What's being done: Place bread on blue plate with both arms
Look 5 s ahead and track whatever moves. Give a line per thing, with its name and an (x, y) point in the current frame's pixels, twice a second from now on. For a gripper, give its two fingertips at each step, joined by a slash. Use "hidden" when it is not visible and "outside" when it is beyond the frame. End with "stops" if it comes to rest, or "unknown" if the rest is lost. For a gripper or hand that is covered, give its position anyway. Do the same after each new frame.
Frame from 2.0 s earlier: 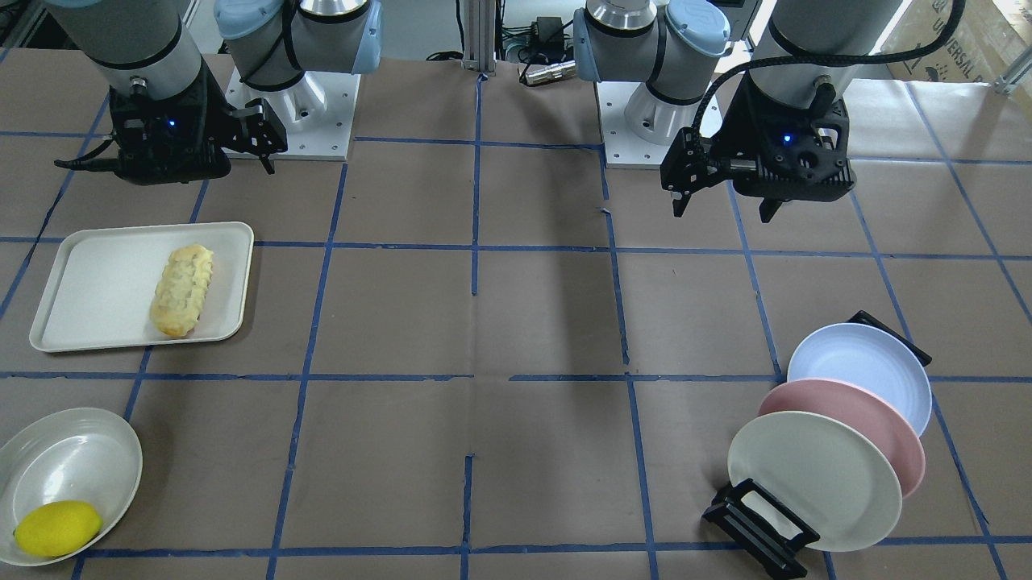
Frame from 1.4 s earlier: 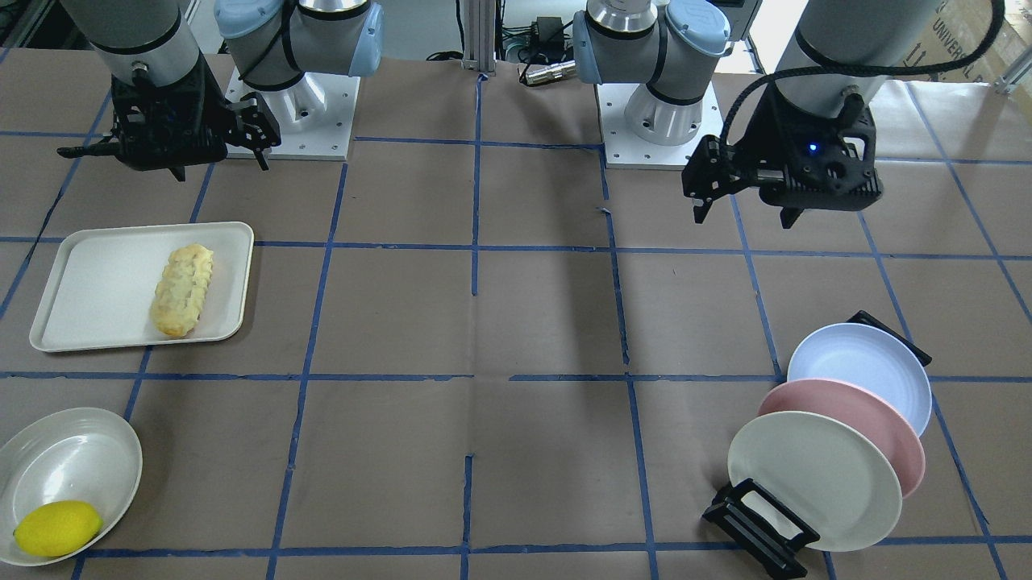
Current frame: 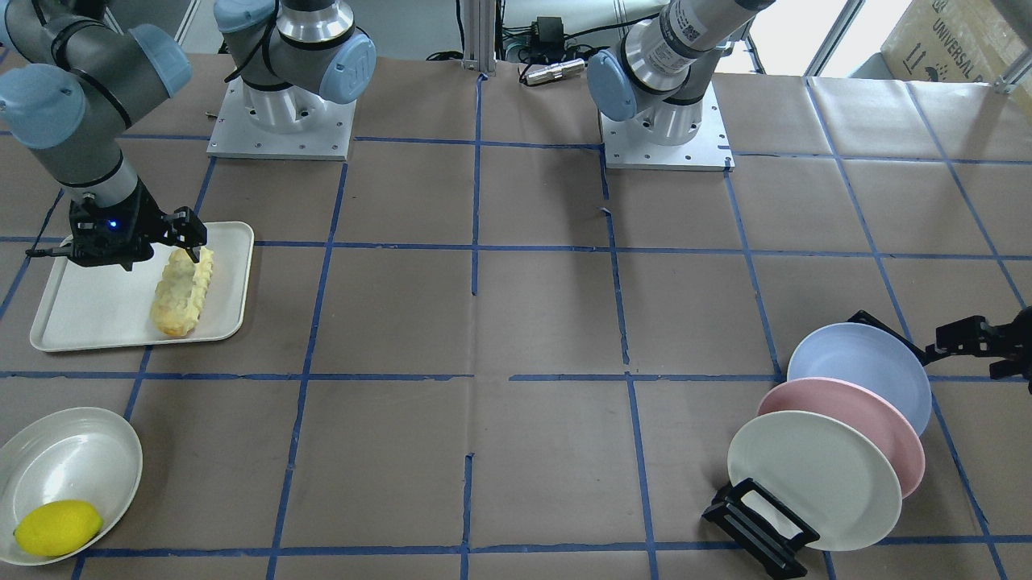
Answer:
yellow bread: (182, 290) (182, 290) (176, 283) (165, 271) (154, 259) (163, 237) (185, 221) (210, 215) (234, 209) (282, 224) (342, 253)
blue plate: (859, 383) (859, 383) (867, 377) (879, 366) (892, 355) (870, 294) (787, 266) (662, 293) (537, 319) (484, 337) (474, 350)
robot's left gripper: (989, 370)/(930, 354) (941, 391)/(897, 378) (928, 393)/(900, 384) (943, 397)/(940, 396) (960, 382)/(957, 381) (968, 301)/(965, 300) (851, 250)/(848, 249) (694, 280)/(691, 278) (588, 321)/(585, 320) (533, 362)/(530, 360) (540, 370)/(523, 364)
robot's right gripper: (194, 259)/(132, 267) (209, 285)/(151, 293) (209, 286)/(159, 294) (177, 272)/(166, 274) (159, 253)/(152, 254) (176, 225)/(168, 226) (211, 203)/(203, 203) (251, 191)/(242, 191) (254, 190)/(246, 191) (259, 190)/(251, 190) (331, 212)/(324, 212)

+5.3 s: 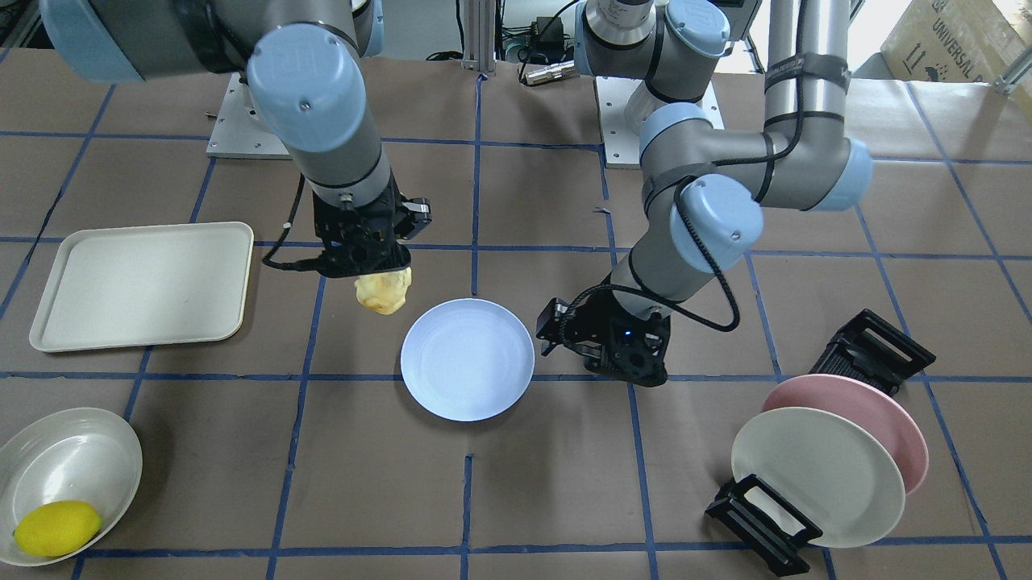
yellow bread: (384, 272) (404, 305) (425, 337) (443, 366) stops
robot's left gripper: (596, 363)/(548, 351) (691, 291)/(625, 282) (738, 228)/(664, 222) (763, 215)/(684, 211) (774, 221)/(694, 218) (764, 216)/(686, 211) stops
robot's right gripper: (393, 247)/(385, 248) (459, 314)/(452, 315) (467, 344)/(455, 346) (489, 348)/(434, 357) (486, 350)/(422, 361) (435, 341)/(365, 352) (321, 278)/(240, 283) (267, 206)/(182, 206) (272, 198)/(188, 198) stops

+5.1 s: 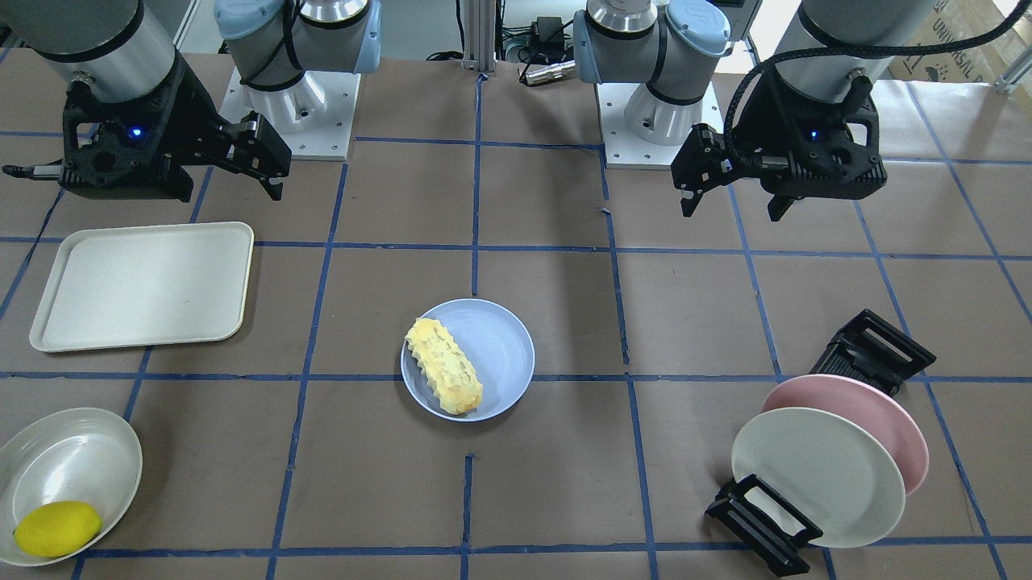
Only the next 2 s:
robot's right gripper: (276, 194)/(193, 195) (277, 194)/(195, 195) (275, 197)/(194, 197) (277, 196)/(197, 197) (311, 196)/(232, 200)

